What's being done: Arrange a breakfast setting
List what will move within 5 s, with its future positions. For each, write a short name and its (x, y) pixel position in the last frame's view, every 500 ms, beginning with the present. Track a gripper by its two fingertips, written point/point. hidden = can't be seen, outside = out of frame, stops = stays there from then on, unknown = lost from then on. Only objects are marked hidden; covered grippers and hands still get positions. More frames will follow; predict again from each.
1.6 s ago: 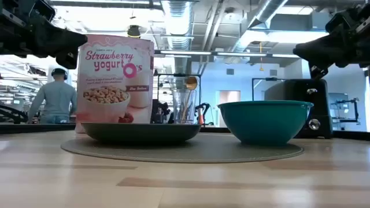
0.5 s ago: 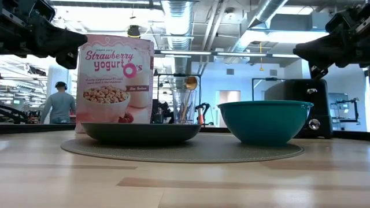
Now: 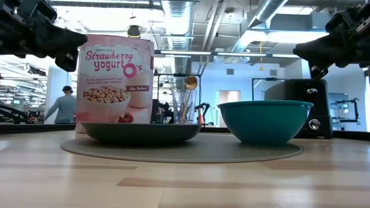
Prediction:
robot's left gripper: (86, 41)/(86, 41) (81, 11)/(81, 11) outside outside outside (103, 5)/outside (97, 8)/outside (96, 13)/outside (92, 21)/(102, 14) (97, 30)/(103, 23) (97, 35)/(103, 28)
robot's right gripper: (296, 52)/(293, 56) (296, 52)/(293, 56) (296, 52)/(293, 56) (296, 52)/(293, 56) (294, 46)/(292, 52) (293, 43)/(291, 49) (293, 43)/(291, 49) (293, 47)/(291, 52) stops

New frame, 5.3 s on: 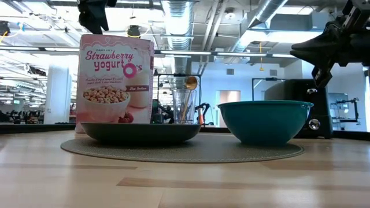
pink strawberry yogurt cereal box: (115, 84) (115, 84) (115, 84) (117, 84) (123, 73) (130, 62) (133, 73) (138, 76) stops
dark shallow plate: (141, 133) (141, 133) (141, 133) (141, 133) (141, 133) (141, 133) (146, 133) (151, 133) stops
teal bowl: (265, 121) (265, 121) (265, 121) (265, 121) (265, 121) (265, 121) (271, 121) (277, 121) stops
round gray placemat: (182, 148) (182, 148) (182, 148) (182, 148) (182, 148) (182, 148) (188, 148) (194, 148) stops
robot's left gripper: (102, 39)/(106, 30) (98, 48)/(101, 40) (99, 59)/(103, 53) (102, 65)/(103, 64) (114, 48)/(114, 48) (124, 19)/(124, 19) (133, 40)/(133, 40) stops
robot's right gripper: (292, 48)/(290, 54) (291, 48)/(290, 54) (291, 48)/(290, 54) (291, 48)/(290, 54) (291, 42)/(289, 50) (293, 15)/(286, 37) (281, 28)/(278, 46) (265, 40)/(264, 54) (232, 48)/(234, 57) (195, 59)/(196, 67) (172, 73)/(175, 80)

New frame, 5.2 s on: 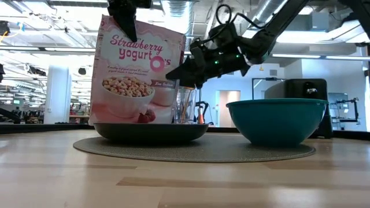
pink strawberry yogurt cereal box: (138, 76) (138, 76) (139, 72) (156, 30) (170, 6) (176, 0) (176, 0) (177, 0) (178, 0) stops
robot's left gripper: (135, 41)/(135, 41) (135, 41)/(135, 41) (128, 44)/(128, 41) (115, 11)/(115, 1) outside outside outside outside outside outside outside
robot's right gripper: (166, 76)/(169, 83) (165, 81)/(166, 84) (165, 72)/(165, 72) (179, 34)/(179, 35) outside outside outside outside outside outside outside

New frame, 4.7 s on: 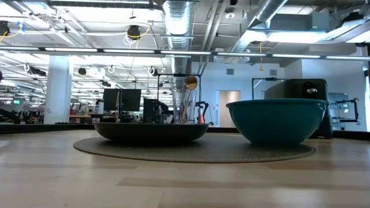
pink strawberry yogurt cereal box: (179, 0) (181, 0) (182, 0) (182, 0) (180, 0) (177, 0) (187, 14) (195, 20) (202, 27) (203, 32) (201, 33)
robot's left gripper: outside outside outside outside outside (121, 4)/outside (129, 21)/(128, 11) (138, 16)/(137, 7) (150, 19)/(149, 12) (151, 15)/(150, 8) (151, 15)/(150, 8)

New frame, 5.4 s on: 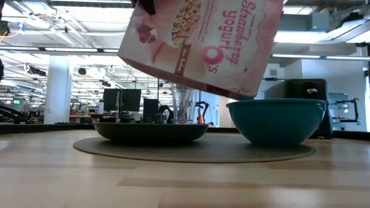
pink strawberry yogurt cereal box: (203, 38) (206, 36) (209, 34) (212, 32) (213, 29) (215, 29) (216, 30) (214, 28) (202, 29) (189, 34) (195, 26)
robot's left gripper: (154, 19)/(153, 14) (155, 14)/(154, 8) (158, 15)/(156, 9) (163, 12)/(161, 6) (167, 10)/(166, 4) (165, 11)/(163, 5) (164, 8)/(163, 3) (164, 7)/(163, 1) (147, 22)/(146, 16) (135, 38)/(133, 31) (138, 32)/(136, 25)

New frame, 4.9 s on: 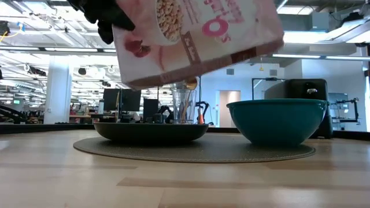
pink strawberry yogurt cereal box: (195, 26) hidden hidden hidden hidden hidden hidden hidden (188, 0) stops
robot's left gripper: (137, 37)/(135, 29) outside outside outside outside outside outside outside outside outside outside

